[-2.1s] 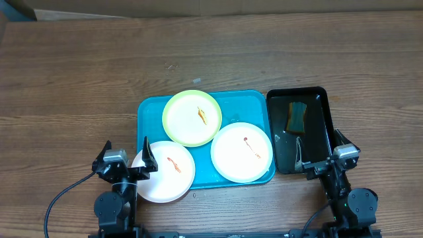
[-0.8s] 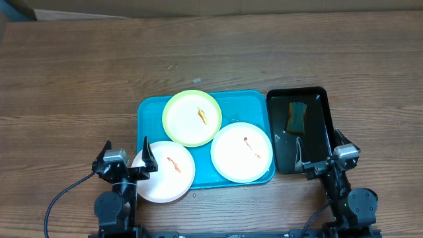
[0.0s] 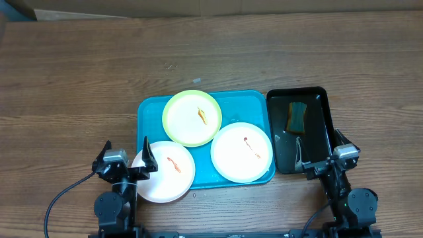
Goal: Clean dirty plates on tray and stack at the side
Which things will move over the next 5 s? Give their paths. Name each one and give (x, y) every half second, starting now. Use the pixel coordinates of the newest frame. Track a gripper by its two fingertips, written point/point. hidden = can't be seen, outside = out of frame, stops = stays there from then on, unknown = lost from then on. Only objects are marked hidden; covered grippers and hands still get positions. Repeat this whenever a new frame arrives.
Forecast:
robot's left gripper: (111, 142)/(145, 138) (111, 142)/(145, 138) (111, 142)/(145, 138) (111, 142)/(145, 138) (111, 142)/(145, 138) (110, 142)/(145, 138) (108, 134)/(144, 131) (125, 111)/(150, 101) (155, 128)/(168, 124) (160, 133)/(170, 129) (165, 135)/(169, 134)

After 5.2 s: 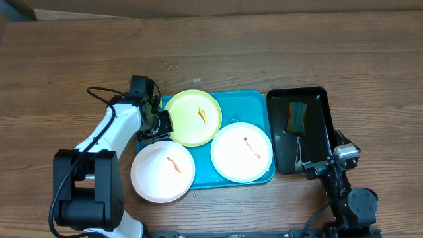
robot's right gripper: (299, 139)/(335, 131) (300, 140)/(334, 134) (311, 113)/(349, 112) (289, 117)/(313, 118) (296, 129)/(297, 129) (286, 114)/(310, 117) (295, 123)/(301, 123) (285, 113)/(308, 116) (291, 111)/(301, 112) (297, 120)/(299, 121) (298, 121)/(298, 121)

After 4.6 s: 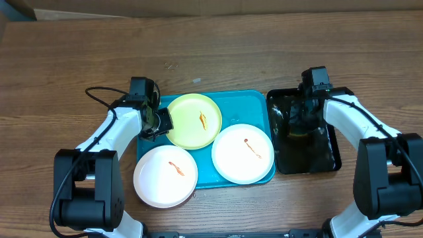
green and yellow sponge: (299, 123) (299, 123) (300, 118) (302, 119) (282, 119) (246, 119) (210, 118) (206, 122) (206, 123) (203, 124) (220, 112)
robot's right gripper: (297, 120)/(299, 120) (298, 121)/(299, 121) (299, 114)/(299, 114) (303, 118)/(303, 118) (302, 104)/(303, 104) (258, 97)/(258, 97) (211, 110)/(211, 110) (209, 111)/(209, 111) (210, 117)/(211, 117) (200, 122)/(200, 122) (202, 113)/(202, 113)

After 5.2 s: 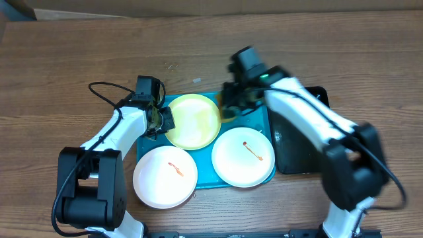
yellow-green plate: (192, 122) (192, 122) (192, 122) (192, 122) (192, 122) (192, 122) (192, 122) (192, 122) (192, 122) (192, 122) (188, 110)
green and yellow sponge: (226, 108) (297, 113) (297, 128) (297, 128) (297, 129) (297, 130) (298, 130) (299, 129) stops
robot's right gripper: (230, 103)/(230, 103) (300, 109)/(301, 109) (291, 122)/(305, 124) (287, 128)/(305, 132) (287, 134)/(309, 139) (293, 139)/(302, 141) (288, 123)/(315, 128) (291, 115)/(311, 119) (292, 100)/(323, 106) (331, 93)/(362, 107) (331, 93)/(362, 107)

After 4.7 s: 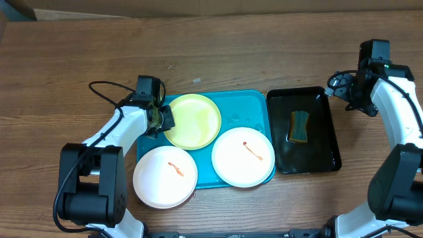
yellow-green plate: (192, 122) (185, 99) (191, 74) (240, 70) (283, 81) (303, 95) (315, 102) (319, 98) (289, 106) (156, 73) (87, 96)
pale pink plate with sauce smear: (165, 177) (164, 169) stops
robot's left gripper: (162, 125)/(166, 124) (160, 112)/(160, 112) (158, 81)/(158, 81) (209, 66)/(209, 66) (260, 77)/(260, 77) (266, 80)/(266, 80) (293, 100)/(293, 100) (298, 88)/(298, 88) (269, 87)/(269, 87) (124, 82)/(124, 82) (72, 124)/(72, 124)
robot's right gripper: (331, 93)/(362, 107) (331, 93)/(362, 107) (331, 93)/(362, 107) (332, 87)/(363, 101) (345, 74)/(374, 90) (401, 87)/outside stops

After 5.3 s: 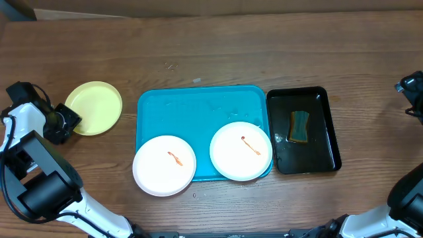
white plate with sauce streak: (241, 151) (241, 151) (241, 151) (241, 151) (241, 151) (243, 154) (245, 156) (238, 145) (228, 131) (219, 118) (221, 116)
robot's left gripper: (72, 134)/(83, 120) (106, 101)/(122, 88) (199, 135)/(214, 134) (211, 158)/(223, 156) (210, 167)/(219, 163) (213, 171)/(221, 168) (215, 171)/(218, 170) (212, 160)/(212, 160) (190, 126)/(190, 126) (190, 124)/(191, 124) (193, 122)/(193, 121)

